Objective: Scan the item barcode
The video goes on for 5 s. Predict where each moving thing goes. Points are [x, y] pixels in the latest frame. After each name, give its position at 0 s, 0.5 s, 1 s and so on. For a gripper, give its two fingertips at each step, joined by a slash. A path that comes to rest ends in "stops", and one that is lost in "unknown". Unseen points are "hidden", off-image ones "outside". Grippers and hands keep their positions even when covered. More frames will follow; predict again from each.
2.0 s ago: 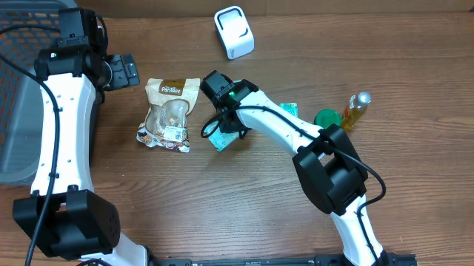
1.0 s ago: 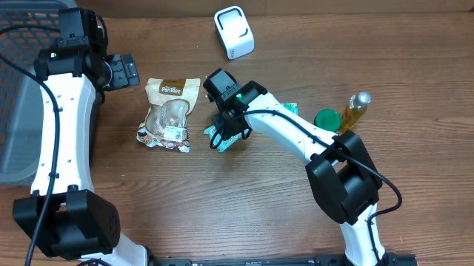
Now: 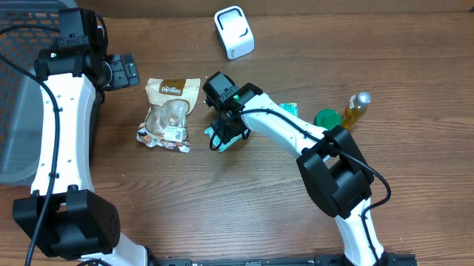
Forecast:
robot's right gripper: [224, 135]/[239, 124] [221, 130]/[238, 122] [220, 130]/[239, 125] [216, 128]/[248, 121] stops

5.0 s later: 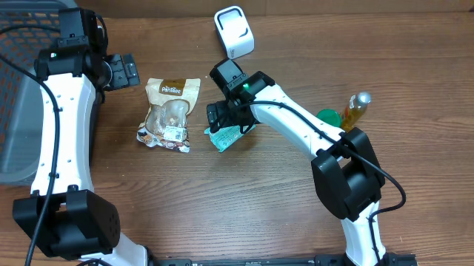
robot's left gripper: [90, 86]/[129, 75] [90, 86]/[129, 75] [111, 79]/[140, 67] [182, 100]/[182, 100] [211, 120]/[211, 120] [212, 129]/[212, 129] [212, 128]/[213, 128] [212, 127]/[212, 127] [211, 128]/[211, 128] [162, 83]/[166, 81] [120, 91]/[152, 76]
robot's right gripper: [215, 124]/[248, 118] [219, 129]/[251, 123] [219, 129]/[251, 123] [241, 117]/[269, 117] [245, 112]/[263, 113] [244, 118]/[262, 119] [234, 122]/[247, 124] [230, 122]/[241, 124] [233, 122]/[239, 123] stops

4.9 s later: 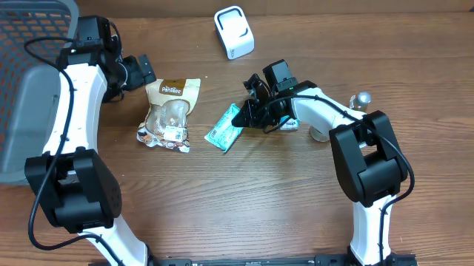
teal wipes packet: [226, 128] [226, 129] [227, 129] [226, 130] [225, 129] [222, 119] [223, 123] [223, 126] [223, 117] [223, 91] [223, 65]
robot's right gripper: [236, 123]/[237, 123] [236, 124]/[237, 124] [236, 125]/[237, 125] [237, 126]/[238, 126] [234, 124]/[235, 124] [234, 114]/[235, 114] [233, 119]/[233, 119] [230, 123]/[231, 122] [230, 120]/[230, 119] [235, 89]/[236, 88] [234, 65]/[234, 64]

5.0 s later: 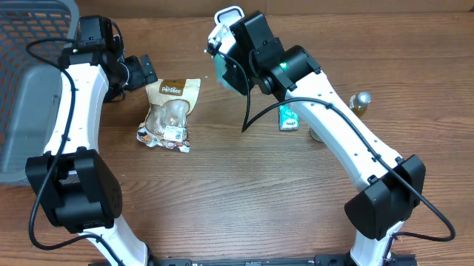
teal wipes packet: [223, 65] [223, 36] [221, 18] [227, 17] [231, 19] [231, 26] [232, 28] [229, 34] [229, 78] [240, 136] [255, 146]
robot's right gripper: [234, 65]/[234, 64] [234, 28]/[235, 27] [230, 18]/[230, 17] [236, 17]/[237, 16] [238, 16]/[238, 15] [235, 28]/[236, 27] [233, 31]/[233, 31] [233, 30]/[234, 29] [233, 85]/[234, 84] [245, 131]/[245, 131] [257, 135]/[260, 134]

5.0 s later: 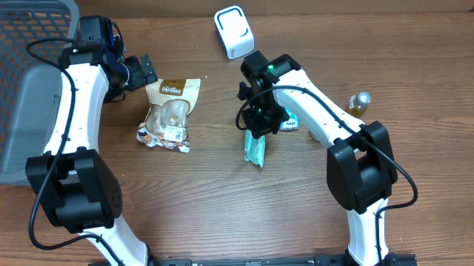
teal wipes packet: [255, 146] [256, 146] [256, 146] [262, 145] [269, 144] stops
beige and brown snack pouch: [169, 115] [169, 115] [169, 115] [169, 115] [169, 115] [169, 115] [169, 115] [169, 115] [173, 115] [194, 118] [222, 126]
robot's right gripper: [257, 135]/[260, 134] [254, 120]/[269, 115] [233, 144]/[246, 141] [231, 149]/[243, 146] [255, 145]/[267, 141] [239, 116]/[257, 112] [185, 85]/[203, 84] [185, 107]/[202, 108] [181, 112]/[189, 113] [219, 116]/[220, 116] [239, 128]/[242, 129]

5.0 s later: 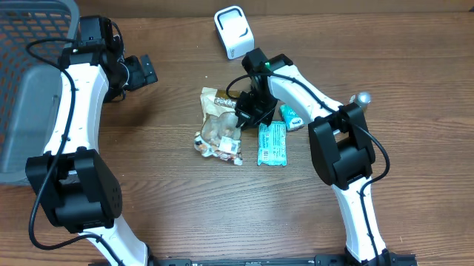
robot's right gripper: [239, 128]/[242, 129] [235, 131]/[242, 134] [242, 124]/[253, 127] [248, 132]/[248, 132] [227, 161]/[227, 161] [214, 159]/[214, 159] [246, 148]/[246, 148] [241, 163]/[241, 163] [205, 176]/[208, 176] [199, 132]/[211, 131] [225, 104]/[242, 99]

